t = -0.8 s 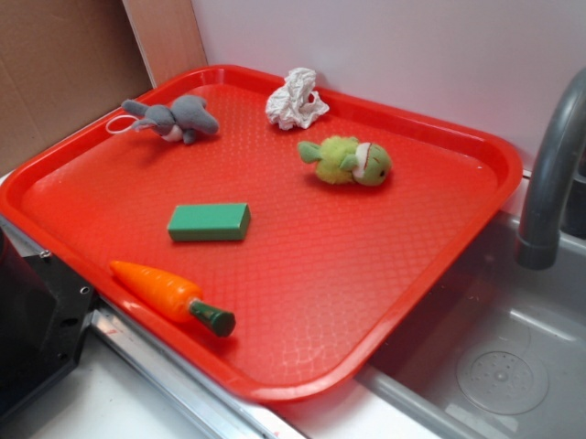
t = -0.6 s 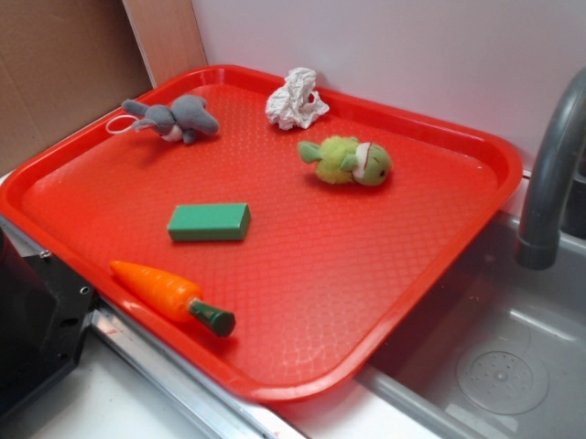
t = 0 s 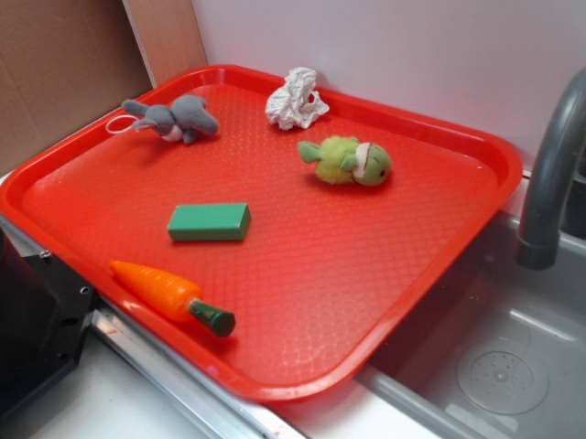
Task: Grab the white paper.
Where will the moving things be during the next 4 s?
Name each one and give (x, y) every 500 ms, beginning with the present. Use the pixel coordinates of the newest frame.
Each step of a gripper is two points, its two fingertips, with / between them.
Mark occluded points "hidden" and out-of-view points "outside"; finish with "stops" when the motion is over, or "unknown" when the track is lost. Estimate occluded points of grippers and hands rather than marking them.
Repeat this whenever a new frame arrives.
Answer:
crumpled white paper: (296, 101) (296, 101) (296, 101) (296, 101) (296, 101) (293, 101) (288, 103) (260, 58) (188, 13)
robot's right gripper: outside (126, 10)/(192, 11) (202, 53)/(262, 52) (238, 83)/(294, 87) (262, 96)/(313, 104) (275, 103)/(303, 108) (277, 106)/(292, 110) (264, 58)/(280, 62) outside

